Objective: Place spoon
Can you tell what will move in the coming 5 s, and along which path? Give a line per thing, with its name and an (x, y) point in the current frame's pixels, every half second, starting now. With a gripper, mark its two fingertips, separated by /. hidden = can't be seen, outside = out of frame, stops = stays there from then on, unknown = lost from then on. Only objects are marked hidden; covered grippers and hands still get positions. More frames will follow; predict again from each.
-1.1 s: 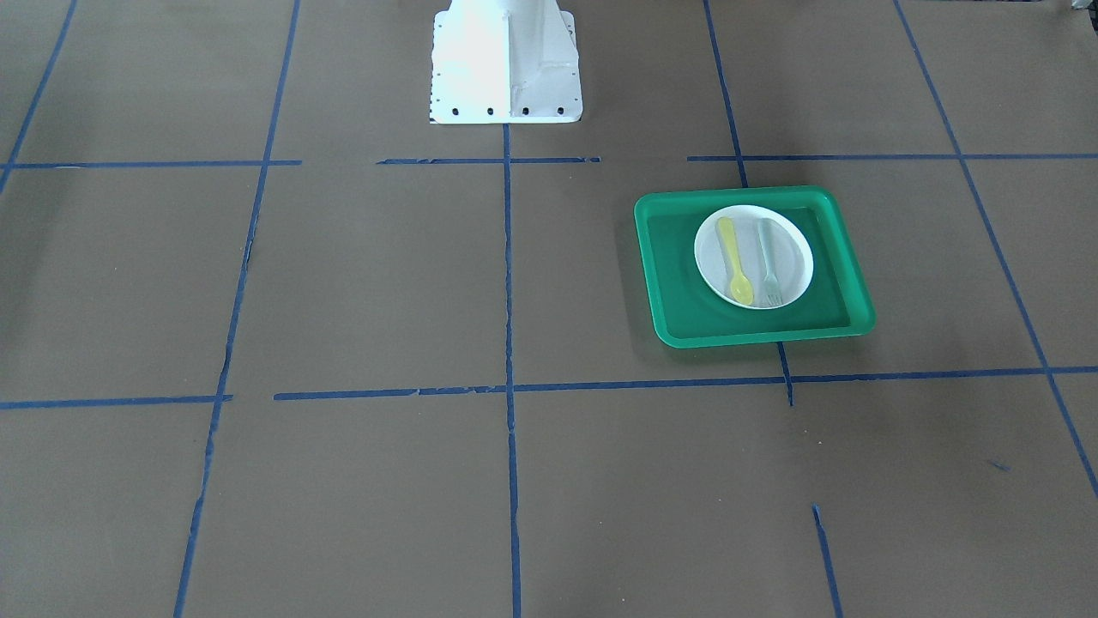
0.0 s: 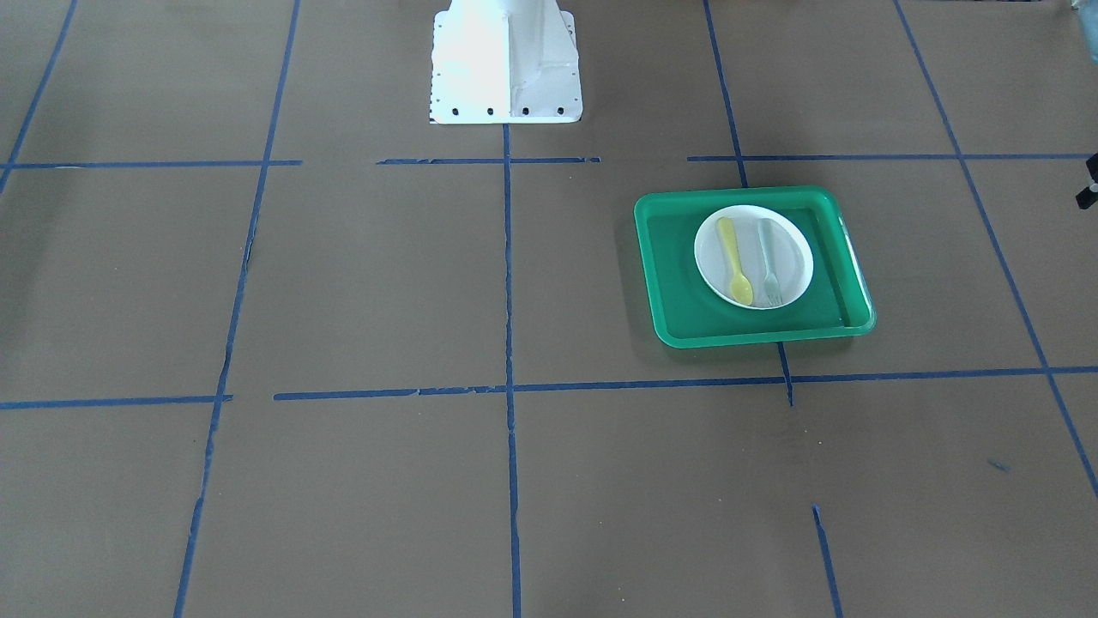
yellow plastic spoon: (736, 266) (736, 266) (736, 266) (736, 266) (736, 266) (736, 266) (736, 264) (735, 260) (725, 261) (692, 273) (679, 278)
black robot gripper: outside outside outside (725, 263)/(779, 266) (722, 262)/(765, 264) (719, 261)/(752, 262) (719, 259)/(743, 259) (722, 256)/(740, 256) (715, 255)/(731, 255) (682, 261)/(706, 261) (698, 262)/(743, 262)

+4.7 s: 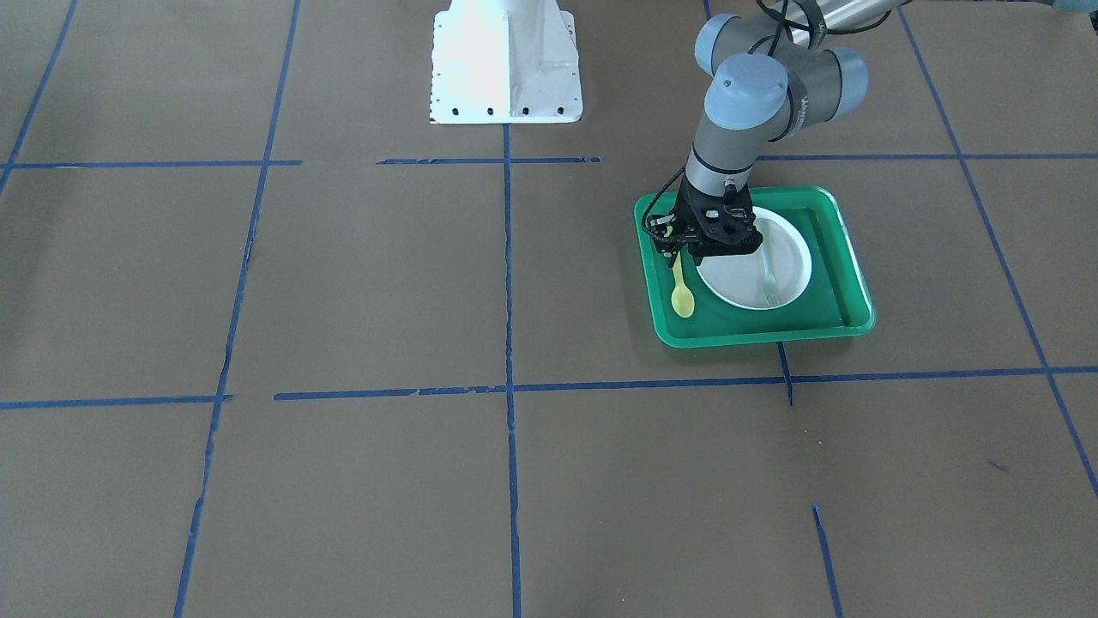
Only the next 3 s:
black robot gripper: (669, 263)/(697, 263) (716, 262)/(771, 262) (746, 261)/(820, 261) outside outside outside outside

